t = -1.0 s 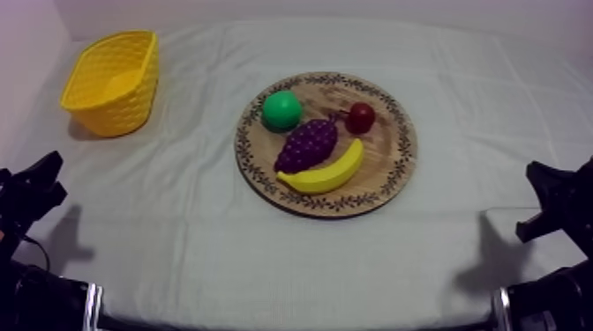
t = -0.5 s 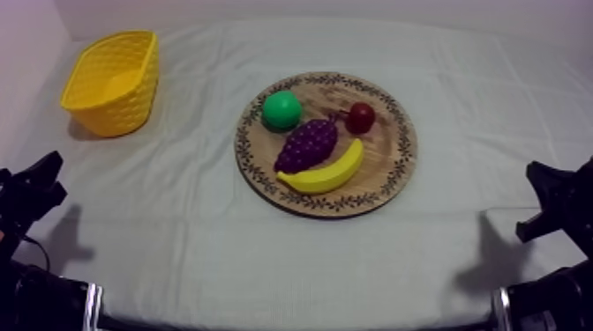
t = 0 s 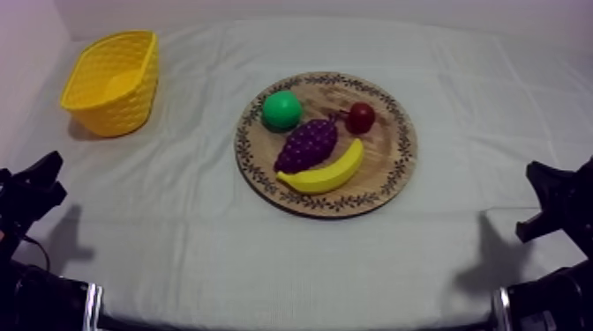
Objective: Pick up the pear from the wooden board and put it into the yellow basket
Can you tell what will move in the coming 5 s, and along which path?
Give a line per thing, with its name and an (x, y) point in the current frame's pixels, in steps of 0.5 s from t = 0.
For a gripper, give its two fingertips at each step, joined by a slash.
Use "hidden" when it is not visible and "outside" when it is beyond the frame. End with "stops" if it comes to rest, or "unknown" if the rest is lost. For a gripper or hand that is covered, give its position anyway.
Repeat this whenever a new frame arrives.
robot's left gripper: (52, 158)/(52, 158) (52, 159)/(52, 159) (41, 133)/(41, 133) (40, 42)/(40, 42) outside outside (246, 21)/(266, 22) (241, 50)/(306, 54) (252, 84)/(309, 89) (254, 109)/(304, 117) (263, 109)/(303, 116)

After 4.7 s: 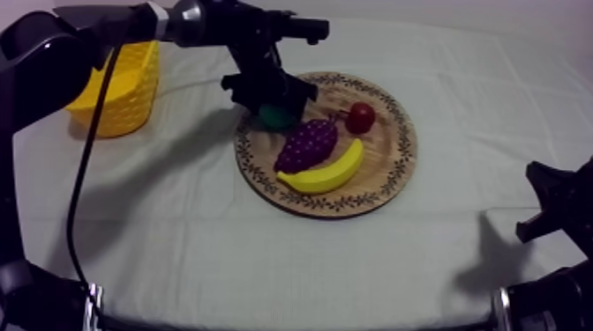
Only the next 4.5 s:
green toy pear: (278, 111) (277, 110) (269, 94) (198, 33) (111, 24) (100, 58) (107, 83) (126, 78) (132, 78) (132, 78)
robot's left gripper: (256, 112)/(300, 119) (264, 107)/(303, 114) (258, 105)/(297, 112) (191, 22)/(237, 20) (88, 23)/(130, 16) (85, 59)/(122, 57) (81, 54)/(126, 51) (55, 41)/(89, 37) (29, 106)/(31, 106) (54, 154)/(54, 154)

